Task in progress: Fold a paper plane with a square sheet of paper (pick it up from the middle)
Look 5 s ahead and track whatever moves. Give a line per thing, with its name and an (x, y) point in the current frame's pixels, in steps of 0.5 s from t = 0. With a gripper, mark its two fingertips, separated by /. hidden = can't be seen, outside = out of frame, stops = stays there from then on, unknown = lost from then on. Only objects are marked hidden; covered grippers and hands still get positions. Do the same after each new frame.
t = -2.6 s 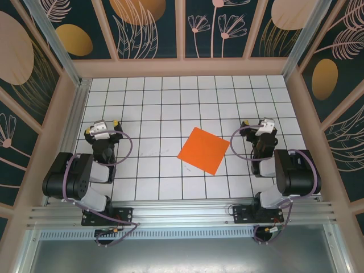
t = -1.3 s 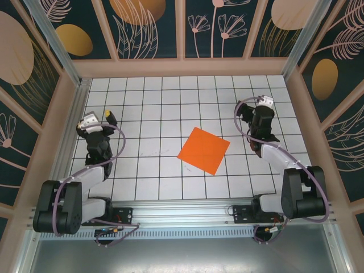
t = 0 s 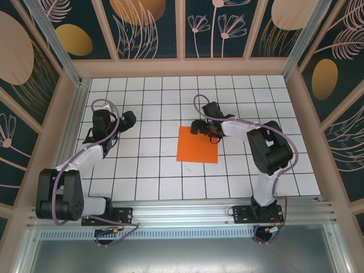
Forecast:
orange paper sheet: (198, 144) (196, 143) (196, 143) (195, 143) (193, 142) (190, 141) (187, 140) (187, 136) (182, 133) stops
robot's left gripper: (116, 123)/(131, 115) (148, 133)/(159, 127) (177, 136)/(181, 134) (180, 139)/(181, 139) (181, 140)/(181, 140) (181, 140)/(182, 140) (181, 139)/(182, 138) (164, 136)/(169, 131) (170, 136)/(174, 129) (173, 132)/(175, 128) (173, 131)/(173, 131)
robot's right gripper: (195, 130)/(212, 133) (196, 121)/(212, 125) (197, 133)/(213, 136) (194, 136)/(210, 139) (190, 136)/(206, 139) (186, 138)/(200, 140) (187, 140)/(192, 142) (183, 131)/(186, 133) (180, 129)/(182, 131) (181, 129)/(182, 131) (181, 131)/(184, 134)

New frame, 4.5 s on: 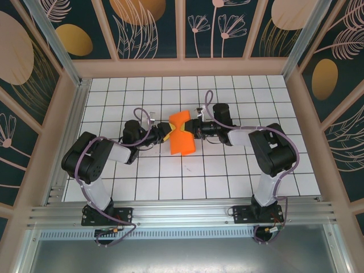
orange paper sheet: (182, 133) (182, 135) (186, 140) (188, 141) (192, 141) (197, 143) (198, 147) stops
robot's left gripper: (173, 132)/(175, 128) (173, 131)/(173, 131) (179, 136)/(179, 136) (179, 138)/(179, 138) (183, 134)/(183, 134) (191, 138)/(191, 138) (193, 141)/(193, 141) (192, 145)/(192, 145) (192, 145)/(192, 145) (187, 142)/(190, 139) (183, 142)/(187, 140)
robot's right gripper: (181, 129)/(182, 131) (181, 131)/(184, 134) (185, 136)/(191, 141) (188, 134)/(198, 142) (196, 135)/(208, 141) (197, 143)/(206, 147) (199, 144)/(208, 149) (200, 145)/(207, 148) stops

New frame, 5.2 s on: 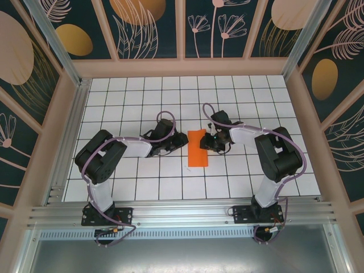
robot's left gripper: (183, 142)/(187, 140) (183, 142)/(187, 140) (184, 142)/(188, 140) (185, 142)/(189, 140) (190, 143)/(192, 142) stops
robot's right gripper: (202, 148)/(207, 149) (202, 148)/(207, 149) (202, 148)/(207, 149) (202, 148)/(207, 149) (202, 149)/(207, 150) (202, 149)/(207, 150) (202, 148)/(207, 150) (200, 146)/(207, 147) (198, 140)/(201, 140) (201, 144)/(204, 145) (201, 137)/(204, 138)

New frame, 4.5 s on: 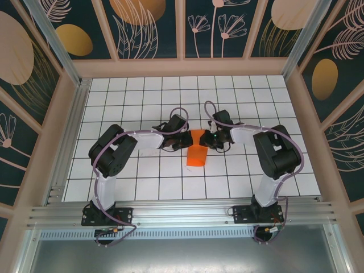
robot's right gripper: (201, 144)/(203, 145) (202, 137)/(204, 138) (204, 138)/(206, 139) (200, 131)/(202, 132) (206, 129)/(208, 130) (203, 142)/(205, 143) (202, 148)/(204, 149) (200, 157)/(202, 158) (201, 162)/(203, 163) (202, 164)/(204, 165) (206, 142)/(208, 143)

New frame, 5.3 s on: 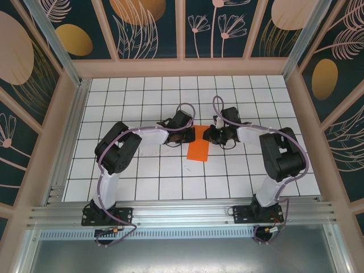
orange paper sheet: (199, 143) (198, 142) (197, 140) (198, 140) (199, 140) (200, 138) (199, 137) (199, 137) (199, 137) (196, 137) (193, 137)
robot's left gripper: (192, 137)/(192, 137) (190, 139)/(194, 138) (195, 144)/(197, 144) (202, 152)/(203, 152) (200, 153)/(200, 153) (200, 153)/(200, 153) (200, 151)/(200, 151) (200, 151)/(200, 151) (200, 151)/(200, 151) (185, 135)/(191, 133) (170, 148)/(178, 144)
robot's right gripper: (203, 138)/(205, 139) (204, 138)/(205, 139) (204, 137)/(205, 138) (204, 137)/(205, 138) (205, 137)/(206, 138) (203, 146)/(203, 146) (206, 136)/(206, 136) (208, 130)/(208, 130) (219, 117)/(219, 117) (204, 130)/(208, 131) (200, 133)/(205, 134)

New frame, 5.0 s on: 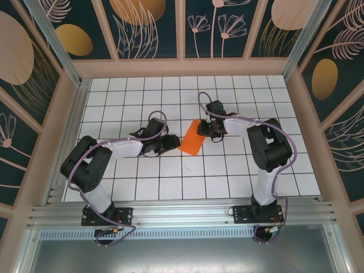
robot's left gripper: (170, 148)/(178, 144) (172, 153)/(180, 148) (176, 154)/(181, 151) (178, 149)/(178, 148) (175, 149)/(175, 149) (182, 143)/(186, 141) (188, 144)/(193, 140) (188, 142)/(192, 139) (186, 141)/(189, 139) stops
robot's right gripper: (200, 132)/(205, 133) (195, 134)/(200, 135) (195, 134)/(200, 135) (194, 134)/(199, 134) (193, 134)/(196, 135) (193, 135)/(196, 136) (193, 135)/(196, 136) (193, 135)/(196, 136) (194, 135)/(198, 137) (193, 139)/(197, 141) (192, 140)/(195, 142)

